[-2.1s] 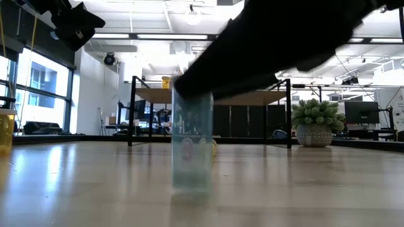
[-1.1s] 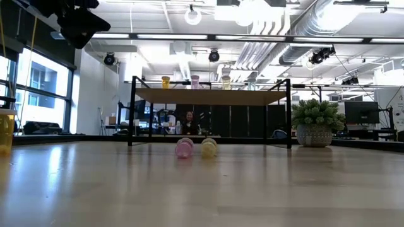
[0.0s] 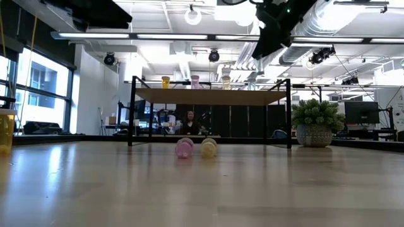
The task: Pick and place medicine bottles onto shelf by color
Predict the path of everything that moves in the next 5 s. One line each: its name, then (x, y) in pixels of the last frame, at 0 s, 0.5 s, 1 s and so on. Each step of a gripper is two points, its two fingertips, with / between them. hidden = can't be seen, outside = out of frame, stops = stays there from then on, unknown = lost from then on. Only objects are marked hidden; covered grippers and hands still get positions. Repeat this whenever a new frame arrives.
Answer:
translucent blue medicine bottle: (258, 65) (257, 78) (256, 77) (256, 81) stops
robot's left gripper: (130, 26)/(133, 21) (132, 27)/(137, 25) (133, 31)/(139, 29) (133, 32)/(139, 30) (132, 33)/(138, 32) (132, 33)/(138, 32) (132, 33)/(138, 32) (132, 33)/(138, 32) (132, 33)/(138, 32) (131, 27)/(136, 24) (101, 61)/(95, 50)
robot's right gripper: (252, 58)/(255, 60) (251, 70)/(254, 72) (250, 70)/(254, 71) (250, 74)/(255, 75) (249, 79)/(253, 80) (249, 79)/(254, 81) (249, 80)/(254, 81) (248, 81)/(257, 82) (244, 66)/(252, 68) (243, 40)/(250, 44) (239, 28)/(245, 35)

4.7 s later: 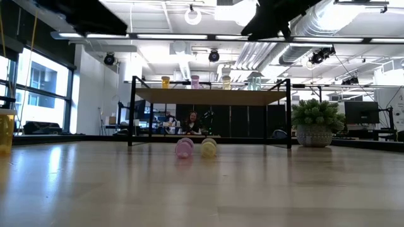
orange medicine bottle: (3, 132) (3, 132) (3, 132) (3, 132) (3, 132) (4, 132) (5, 133) (6, 134) (24, 115) (103, 40) (143, 35)
robot's left gripper: (127, 34)/(129, 29) (71, 76)/(59, 64) (11, 92)/outside outside outside (12, 127)/(7, 127) (21, 125)/(16, 123) (23, 123)/(20, 122) (33, 115)/(32, 113) (112, 32)/(112, 26) (149, 14)/(152, 11)
robot's right gripper: (241, 35)/(247, 40) (240, 25)/(245, 33) (242, 20)/(246, 30) (245, 22)/(249, 32) (246, 23)/(249, 33) stops

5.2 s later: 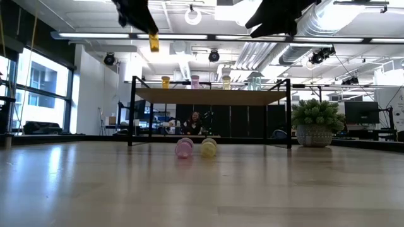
orange medicine bottle: (153, 41) (162, 68) (163, 78) stops
robot's left gripper: (155, 35)/(157, 32) (166, 64)/(168, 62) (162, 71)/(165, 69) (161, 74)/(165, 72) (161, 74)/(165, 72) (162, 77)/(166, 75) (161, 78)/(165, 76) (160, 78)/(164, 77) (161, 78)/(168, 76) (162, 63)/(168, 60) (150, 37)/(154, 31)
robot's right gripper: (246, 28)/(250, 37) (245, 33)/(251, 41) (246, 33)/(250, 40) (245, 33)/(250, 40) (246, 33)/(250, 40) (246, 33)/(250, 40) (246, 34)/(251, 41) (246, 34)/(251, 41) (246, 34)/(251, 41) (246, 34)/(251, 41) (249, 37)/(254, 46)

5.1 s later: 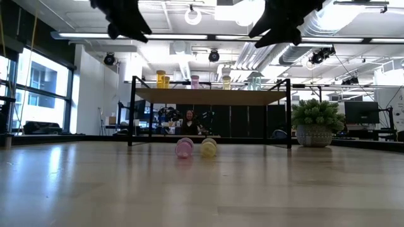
robot's left gripper: (147, 41)/(151, 34) (148, 53)/(150, 42) (150, 42)/(150, 29) (147, 37)/(146, 21) (144, 33)/(142, 16) (139, 28)/(136, 8) (140, 30)/(139, 10) (141, 32)/(141, 13) stops
robot's right gripper: (249, 37)/(255, 47) (276, 51)/(282, 62) (328, 60)/(335, 69) (367, 38)/(371, 53) outside outside outside outside outside outside outside

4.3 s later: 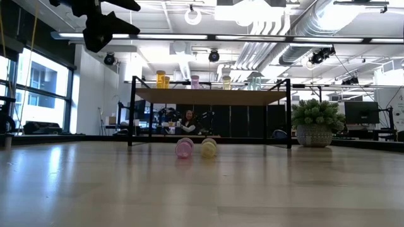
translucent blue medicine bottle: hidden hidden hidden hidden (342, 34) (269, 30) (237, 16) (245, 15) (265, 46) (267, 68) (264, 73)
robot's left gripper: (141, 32)/(142, 13) (141, 32)/(142, 13) (141, 32)/(142, 13) (142, 40)/(143, 22) (142, 50)/(143, 33) (141, 46)/(139, 30) (142, 41)/(141, 30) (152, 19)/(151, 9) (155, 10)/(158, 5) (160, 27)/(165, 22) (159, 38)/(164, 34)
robot's right gripper: outside outside outside outside (380, 11)/(362, 24) (260, 14)/(260, 18) outside/(232, 2) outside (264, 41)/(266, 42) (263, 61)/(265, 62) (256, 62)/(258, 64)

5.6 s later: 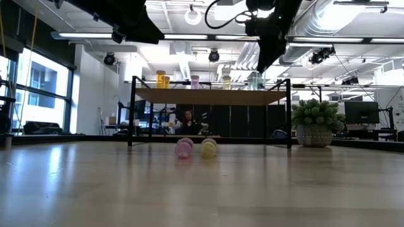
robot's left gripper: (158, 41)/(164, 38) (158, 42)/(164, 38) (156, 46)/(162, 43) (156, 46)/(162, 44) (156, 46)/(162, 44) (147, 46)/(151, 41) (136, 56)/(138, 53) (133, 60)/(135, 56) (133, 60)/(136, 54) (128, 62)/(129, 56) (124, 49)/(125, 41)
robot's right gripper: (258, 72)/(260, 73) (259, 73)/(260, 75) (258, 75)/(260, 76) (257, 75)/(260, 77) (249, 61)/(252, 63) (243, 46)/(247, 51) (231, 41)/(235, 48) (215, 61)/(229, 73) (199, 78)/(220, 93) (198, 113)/(221, 122) (202, 141)/(226, 145)

